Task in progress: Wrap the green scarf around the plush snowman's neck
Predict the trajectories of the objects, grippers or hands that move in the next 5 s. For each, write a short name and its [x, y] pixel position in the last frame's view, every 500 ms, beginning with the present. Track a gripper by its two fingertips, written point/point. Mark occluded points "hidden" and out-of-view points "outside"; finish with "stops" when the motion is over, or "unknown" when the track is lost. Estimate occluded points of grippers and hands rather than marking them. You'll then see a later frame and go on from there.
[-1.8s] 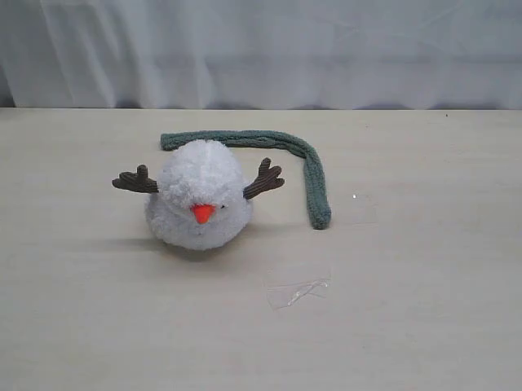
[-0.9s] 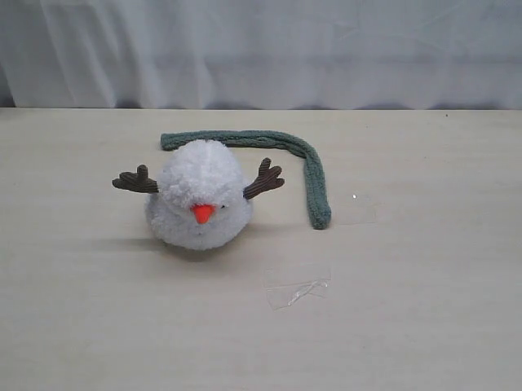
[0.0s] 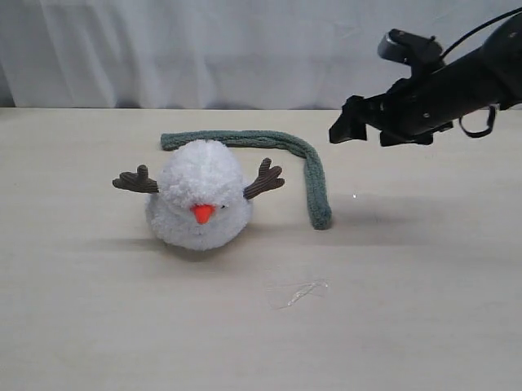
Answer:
green fuzzy scarf: [269, 156] [269, 156] [269, 156] [269, 157] [276, 144] [330, 73] [261, 53] [163, 80] [129, 99] [118, 137] [133, 161]
robot's right gripper: [329, 137]/[376, 143] [302, 163]/[341, 165] [297, 173]/[329, 172] [308, 178]/[311, 177] [315, 133]/[317, 132] [323, 16]/[327, 15] outside outside outside outside [128, 97]/[132, 93]

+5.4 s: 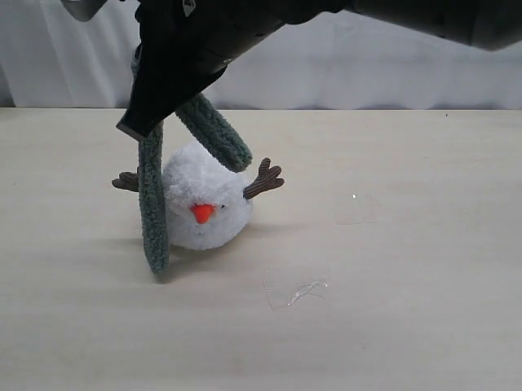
green fuzzy scarf: [175, 163] [180, 161] [193, 172] [200, 182] [194, 191] [187, 197] [190, 199] stops
robot's left gripper: outside outside outside outside outside outside outside outside outside outside [30, 95]/[65, 116]
robot's right gripper: [152, 79]/[155, 75] [182, 87]/[184, 84] [224, 131]/[226, 128] [237, 166]/[239, 164] [237, 177]/[244, 173] [219, 185]/[252, 169] [222, 140]/[256, 122] [240, 102]/[259, 92] [288, 82]/[301, 78] [298, 88]/[302, 87] [292, 73]/[296, 71]

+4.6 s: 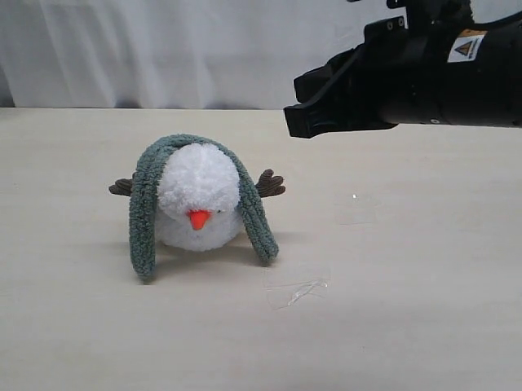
green fuzzy scarf: [192, 199] [192, 199] [192, 199] [193, 199] [196, 201] [195, 201] [195, 199] [193, 205] [196, 212] [199, 217] [198, 224]
robot's left gripper: outside [67, 112]/[102, 141] [113, 153]/[140, 190] [138, 155]/[162, 188] [157, 173]/[179, 208] [152, 171]/[175, 203] [158, 169]/[166, 179] [148, 177]/[149, 177] [158, 191]/[158, 192] [164, 191]/[164, 192] [181, 213]/[181, 213]
robot's right gripper: [298, 90]/[301, 89] [286, 83]/[289, 81] [243, 114]/[246, 113] [226, 134]/[228, 133] [215, 152]/[218, 151] [198, 158]/[201, 157] [197, 170]/[200, 169] [197, 172]/[200, 170] [207, 166]/[209, 165] stops

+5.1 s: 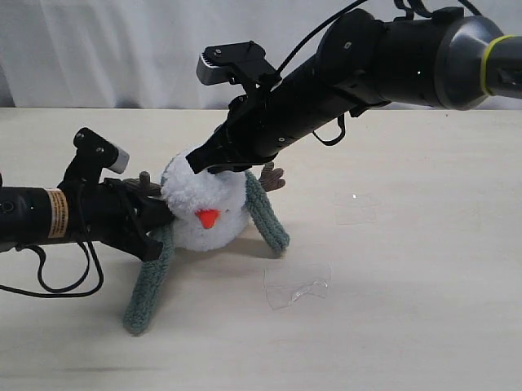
green fuzzy scarf: [198, 225] [198, 225] [197, 225] [197, 226] [197, 226] [197, 226] [197, 226] [197, 226] [197, 225] [195, 233] [191, 239]
robot's left gripper: [180, 215]/[180, 215] [177, 207]/[185, 214] [163, 205]/[190, 234] [162, 216]/[188, 248] [162, 217]/[188, 249] [163, 218]/[187, 251] [166, 219]/[190, 253] [169, 219]/[192, 253] [170, 219]/[193, 254] [171, 217]/[194, 251] [170, 211]/[197, 240]
robot's right gripper: [207, 168]/[209, 167] [207, 168]/[209, 166] [202, 169]/[214, 164] [188, 150]/[228, 133] [214, 141]/[256, 123] [259, 215]/[294, 188] [250, 239]/[280, 212] [250, 246]/[278, 221] [264, 240]/[268, 236] [259, 248]/[262, 247] [226, 275]/[229, 273]

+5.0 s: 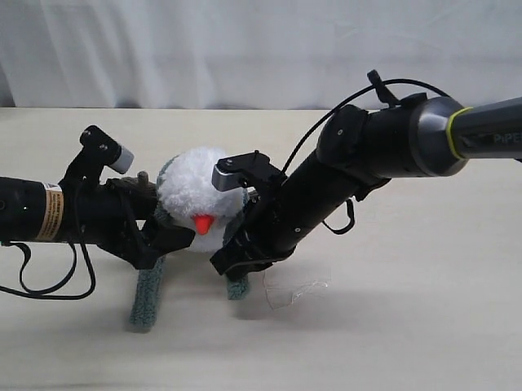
green fuzzy scarf: [191, 239] [189, 239] [191, 238] [195, 238] [200, 237] [205, 235] [209, 230] [211, 226] stops
robot's left gripper: [170, 211]/[197, 240] [170, 212]/[197, 241] [160, 221]/[187, 250] [142, 255]/[172, 281] [179, 270]/[200, 301] [200, 265]/[219, 299] [213, 264]/[228, 305] [225, 266]/[236, 309] [211, 278]/[224, 322] [211, 295]/[222, 339] [190, 279]/[193, 285]
robot's right gripper: [226, 275]/[229, 273] [208, 279]/[224, 273] [200, 287]/[239, 270] [203, 288]/[241, 271] [203, 288]/[241, 272] [201, 287]/[240, 271] [195, 294]/[233, 274] [187, 298]/[226, 277] [217, 288]/[220, 286] [219, 288]/[222, 286] [208, 275]/[210, 274]

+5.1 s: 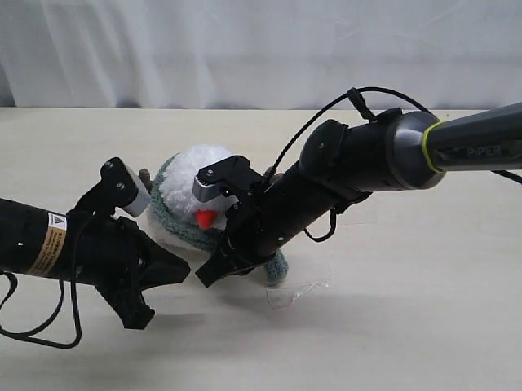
green fuzzy scarf: [216, 224] [215, 228] [213, 230] [212, 231] [212, 231] [211, 232] [204, 239] [201, 240] stops
robot's left gripper: [190, 275]/[191, 276] [183, 260]/[183, 260] [163, 244]/[163, 244] [131, 186]/[131, 186] [99, 135]/[99, 135] [97, 157]/[97, 157] [130, 194]/[130, 194] [152, 195]/[152, 195] [147, 129]/[147, 129] [169, 113]/[169, 113] [186, 167]/[186, 167]
robot's right gripper: [210, 273]/[212, 272] [209, 295]/[231, 278] [202, 274]/[241, 248] [257, 237]/[297, 208] [247, 249]/[282, 222] [259, 246]/[261, 244] [234, 272]/[236, 271] [229, 273]/[232, 271] [229, 273]/[232, 271] stops

